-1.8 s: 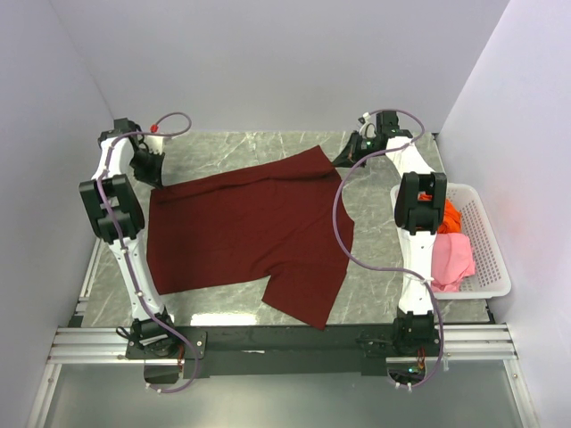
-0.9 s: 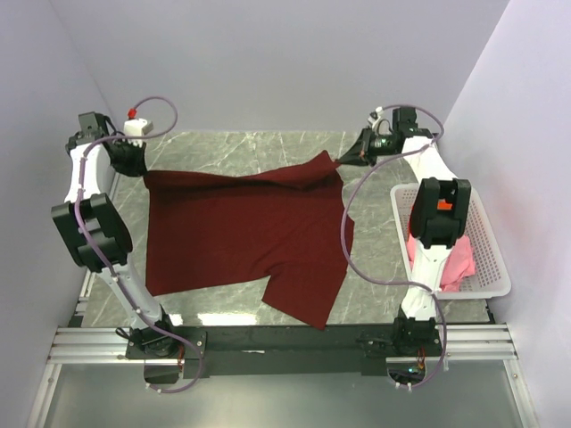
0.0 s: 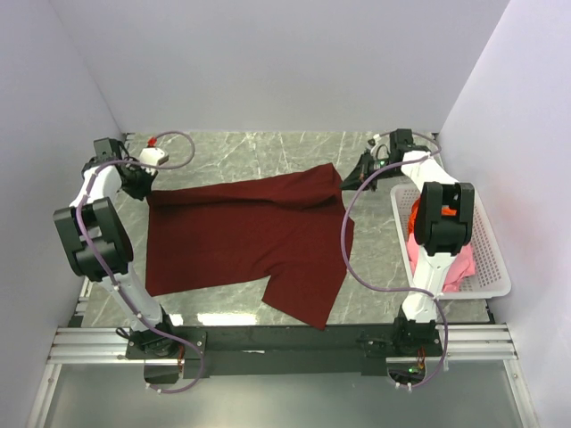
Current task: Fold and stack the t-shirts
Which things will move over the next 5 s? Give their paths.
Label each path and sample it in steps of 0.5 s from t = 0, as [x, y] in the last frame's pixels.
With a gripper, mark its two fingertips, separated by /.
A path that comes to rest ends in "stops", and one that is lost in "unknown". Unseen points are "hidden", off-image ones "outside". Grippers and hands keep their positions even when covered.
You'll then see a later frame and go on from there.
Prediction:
robot's left gripper: [150, 193]/[150, 193] [149, 192]/[149, 192] [148, 190]/[148, 190] [149, 193]/[149, 193] [152, 204]/[152, 204] [153, 216]/[155, 218] [207, 176]/[212, 185] [277, 203]/[278, 208] [298, 212]/[298, 217] stops
robot's right gripper: [339, 188]/[339, 188] [338, 194]/[338, 194] [336, 194]/[336, 194] [334, 204]/[334, 204] [328, 204]/[328, 204] [330, 203]/[330, 203] [330, 192]/[330, 192] [329, 183]/[329, 183] [332, 183]/[332, 183] stops

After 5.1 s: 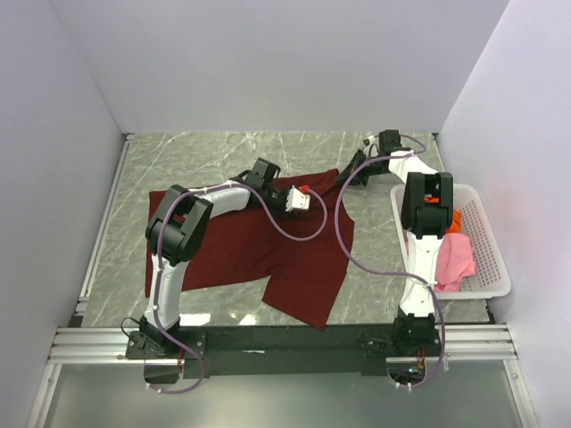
robot's left gripper: [298, 209]/[297, 216] [294, 208]/[294, 211] [295, 210]/[295, 210] [295, 205]/[295, 205] [288, 217]/[288, 217] [284, 228]/[284, 228] [283, 233]/[283, 233] [274, 234]/[272, 240] [205, 183]/[210, 185] [175, 205]/[180, 203] [173, 204]/[178, 202]
robot's right gripper: [334, 182]/[334, 182] [334, 182]/[334, 182] [334, 184]/[334, 184] [337, 187]/[337, 187] [337, 206]/[337, 206] [335, 217]/[335, 217] [334, 226]/[334, 226] [332, 211]/[337, 214] [312, 166]/[318, 166] [329, 177]/[336, 177] [338, 179]/[341, 178]

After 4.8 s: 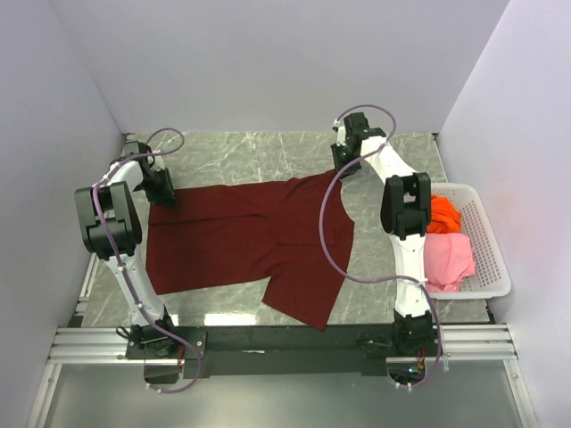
robot's left gripper: [173, 204]/[178, 202] [172, 204]/[177, 202] [170, 204]/[175, 202] [167, 199]/[171, 197] [170, 196]/[175, 195] [172, 190]/[178, 189] [172, 202]/[178, 201] [177, 196]/[183, 196] [159, 162]/[184, 168] [164, 181]/[186, 202] [175, 241]/[191, 259]
robot's right gripper: [337, 178]/[339, 178] [331, 162]/[331, 162] [327, 182]/[327, 182] [338, 179]/[338, 179] [347, 178]/[347, 178] [342, 180]/[345, 176] [332, 191]/[332, 191] [344, 181]/[344, 181] [339, 170]/[349, 153] [330, 221]/[335, 194] [338, 306]/[337, 287]

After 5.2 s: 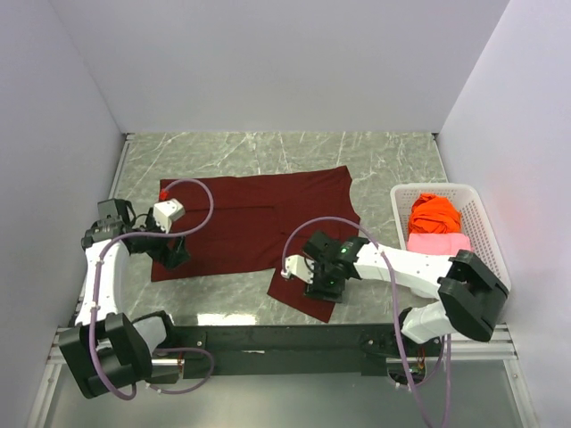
dark red t-shirt: [262, 230] [261, 230] [260, 229] [260, 229] [260, 229] [260, 229] [260, 227] [258, 220] [257, 213] [258, 208] [258, 208]
robot's left gripper: [172, 240]/[190, 256] [159, 242]/[173, 254] [162, 263]/[164, 272] [155, 268]/[156, 278] [156, 273]/[156, 281] [157, 276]/[157, 282] [154, 273]/[154, 273] [155, 249]/[155, 249] [162, 232]/[162, 232] [163, 223]/[163, 223] [163, 220]/[163, 220]
robot's right gripper: [328, 300]/[329, 284] [326, 298]/[326, 291] [324, 284]/[324, 284] [325, 276]/[325, 276] [327, 277]/[327, 277] [328, 277]/[328, 277] [334, 273]/[334, 273] [338, 244]/[338, 244] [336, 209]/[336, 209] [335, 192]/[335, 192] [334, 191]/[334, 191]

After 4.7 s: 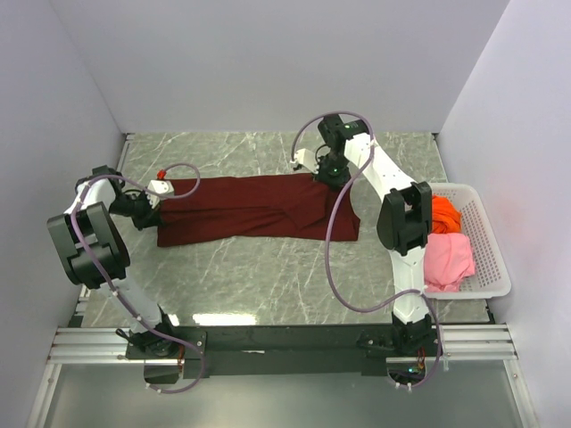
robot's left gripper: [163, 223]/[163, 223] [163, 221]/[163, 221] [162, 215]/[165, 219] [156, 224]/[168, 228] [157, 238]/[170, 233] [158, 241]/[169, 235] [160, 237]/[167, 233] [162, 233]/[165, 232] [157, 229]/[157, 229] [159, 244]/[159, 244] [153, 238]/[162, 235]
robot's right gripper: [335, 191]/[335, 191] [333, 191]/[333, 191] [332, 192]/[334, 182] [356, 205]/[365, 197] [351, 223]/[361, 222] [350, 227]/[359, 226] [350, 230]/[356, 230] [352, 228]/[352, 228] [361, 229]/[361, 229] [365, 240]/[365, 240] [370, 237]/[372, 236]

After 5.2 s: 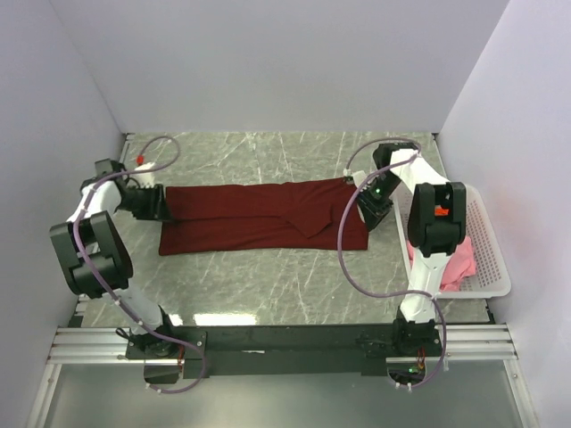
robot's left gripper: [163, 218]/[172, 219] [172, 213]/[178, 216] [170, 223]/[175, 226] [171, 226]/[171, 226] [168, 224]/[173, 227] [168, 223]/[172, 226] [170, 227]/[170, 227] [165, 228]/[165, 228] [165, 221]/[165, 221] [156, 212]/[163, 217] [185, 216]/[195, 224]
robot's right gripper: [368, 231]/[370, 229] [357, 234]/[358, 234] [360, 239]/[361, 238] [361, 239]/[362, 238] [361, 239]/[362, 238] [361, 239]/[362, 239] [361, 239]/[362, 238] [362, 238]/[363, 237] [361, 237]/[362, 236] [359, 229]/[360, 228] [343, 225]/[344, 224]

